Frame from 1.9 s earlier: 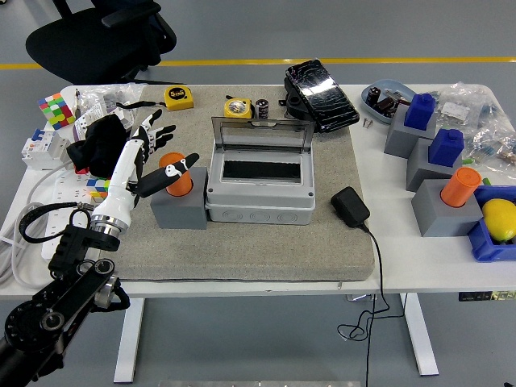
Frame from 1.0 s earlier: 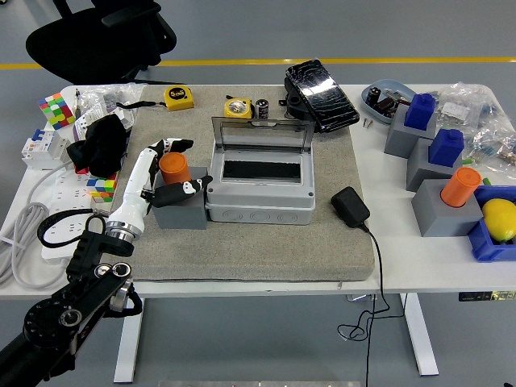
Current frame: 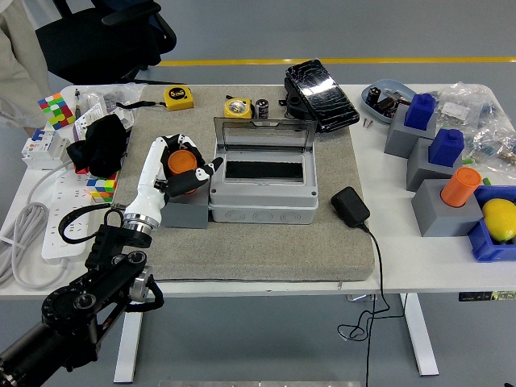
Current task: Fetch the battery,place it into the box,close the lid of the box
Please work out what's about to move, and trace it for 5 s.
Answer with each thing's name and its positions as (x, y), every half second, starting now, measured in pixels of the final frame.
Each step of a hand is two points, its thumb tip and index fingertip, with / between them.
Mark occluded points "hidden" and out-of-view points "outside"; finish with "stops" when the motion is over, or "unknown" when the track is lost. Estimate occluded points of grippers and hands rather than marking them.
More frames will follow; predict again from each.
orange cylindrical battery: (183, 170) (194, 151) (264, 155) (270, 164) (270, 164) hidden (240, 169) (240, 170) (239, 170) (254, 164) (260, 154)
left robot hand: (222, 160)/(203, 164) (237, 150)/(217, 148) (301, 170)/(289, 156) (302, 186)/(297, 161) (302, 190)/(302, 164) (304, 194)/(308, 157) (318, 192)/(322, 153) (284, 192)/(277, 158) (267, 198)/(253, 168) (285, 189)/(270, 160) (295, 173)/(277, 143)
human hand on the left: outside (30, 77)/(28, 90) (61, 58)/(56, 68) (94, 48)/(90, 56) (112, 56)/(113, 64) (151, 35)/(153, 38) (177, 15)/(181, 19) (172, 21)/(174, 26) (176, 27)/(178, 33) stops
human hand on the right: outside outside outside outside (261, 32)/(267, 37) (292, 108)/(305, 122) (296, 137)/(318, 171) stops

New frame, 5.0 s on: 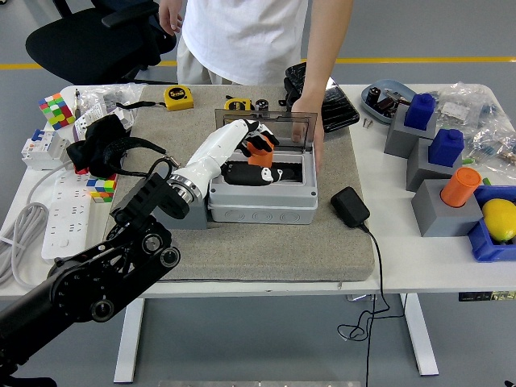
orange cylindrical battery: (260, 154) (261, 166) (261, 170) (266, 170) (268, 170) (268, 170) (268, 170) (268, 169) (278, 172) stops
left robot hand: (295, 173)/(277, 143) (292, 169)/(275, 139) (293, 184)/(279, 155) (297, 193)/(282, 164) (302, 181)/(287, 152) (317, 179)/(303, 150) (328, 191)/(315, 162) (294, 187)/(280, 162) (274, 168)/(259, 144) (282, 136)/(266, 108) (292, 139)/(284, 103)

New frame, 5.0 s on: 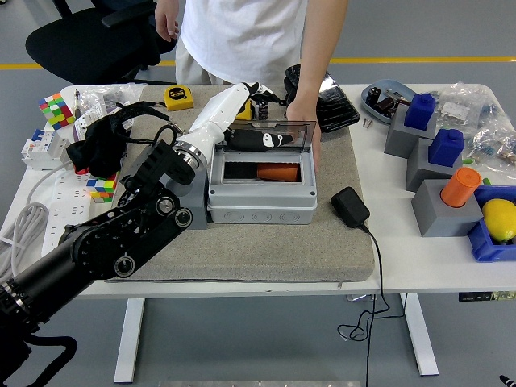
tinted transparent box lid: (264, 135) (264, 139) (264, 154) (262, 168) stops
left robot hand: (292, 139)/(284, 103) (296, 168)/(283, 128) (298, 186)/(286, 149) (294, 165)/(281, 131) (231, 108)/(214, 88) (170, 116)/(151, 98) (128, 127)/(110, 117) (100, 126)/(88, 110) (98, 112)/(79, 104) (94, 113)/(75, 104) (91, 113)/(71, 105)
human hand on the left: (173, 33)/(174, 39) (173, 32)/(175, 38) (173, 32)/(176, 38) (163, 28)/(162, 35) outside outside outside outside outside outside outside
human hand on the right: (292, 140)/(316, 171) (292, 140)/(316, 171) (290, 142)/(317, 169) (289, 143)/(316, 168) (179, 74)/(196, 82) outside outside outside outside outside outside

